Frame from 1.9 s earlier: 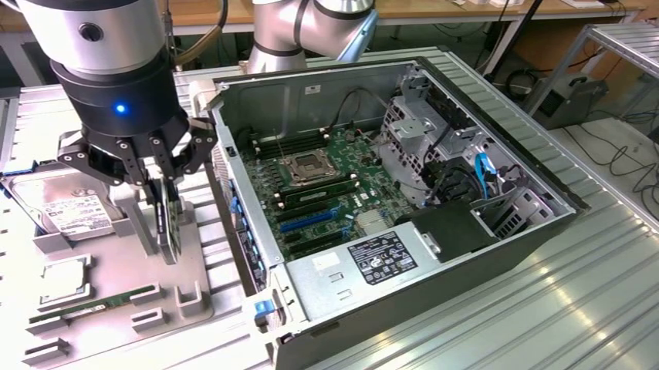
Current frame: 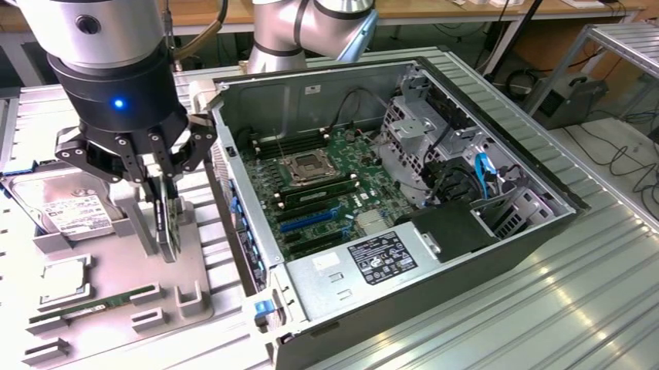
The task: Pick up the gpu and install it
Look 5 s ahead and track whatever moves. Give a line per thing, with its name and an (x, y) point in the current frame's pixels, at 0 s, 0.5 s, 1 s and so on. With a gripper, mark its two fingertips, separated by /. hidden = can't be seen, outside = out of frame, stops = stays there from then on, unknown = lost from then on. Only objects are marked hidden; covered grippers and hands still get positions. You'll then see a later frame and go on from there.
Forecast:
gripper: (172, 190)/(156, 193) (172, 190)/(155, 193) (171, 189)/(155, 192) (171, 189)/(155, 191) (171, 188)/(155, 191) (171, 187)/(154, 190) (171, 187)/(154, 189) (170, 186)/(154, 189) (170, 185)/(154, 188) (170, 184)/(153, 186) (167, 177)/(150, 179)

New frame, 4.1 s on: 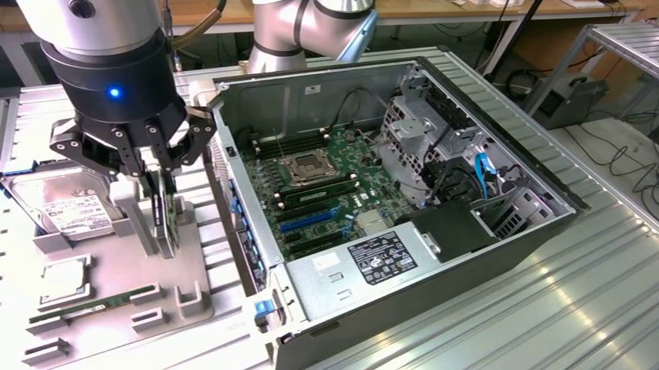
graphics card: (163, 207) (162, 203) (160, 200) (159, 196) (159, 194) (158, 193) (157, 192) stops
gripper: (170, 185)/(154, 188) (169, 183)/(153, 185) (167, 175)/(150, 178) (166, 173)/(149, 176) (166, 173)/(149, 175) (166, 172)/(149, 174) (165, 170)/(148, 173) stops

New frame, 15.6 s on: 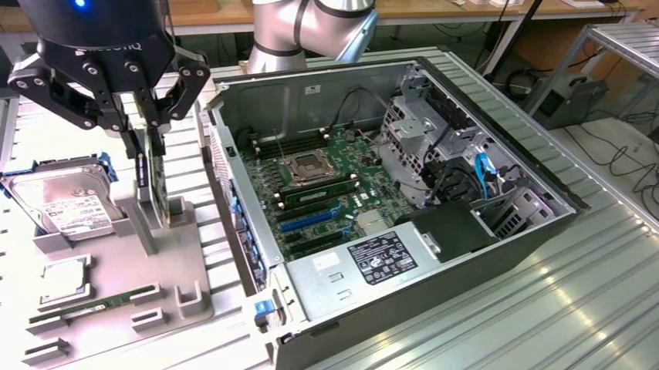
graphics card: (149, 166) (148, 165) (148, 163) (148, 162) (148, 162) (150, 162) (154, 161) (159, 160) (162, 160) (165, 159) (169, 158)
gripper: (158, 146)/(139, 149) (158, 145)/(139, 147) (157, 143)/(138, 146) (157, 142)/(137, 144) (157, 142)/(137, 144) (159, 141)/(140, 144) (164, 141)/(145, 143) (168, 140)/(149, 142) (171, 139)/(152, 142) (174, 139)/(155, 141) (177, 138)/(159, 141)

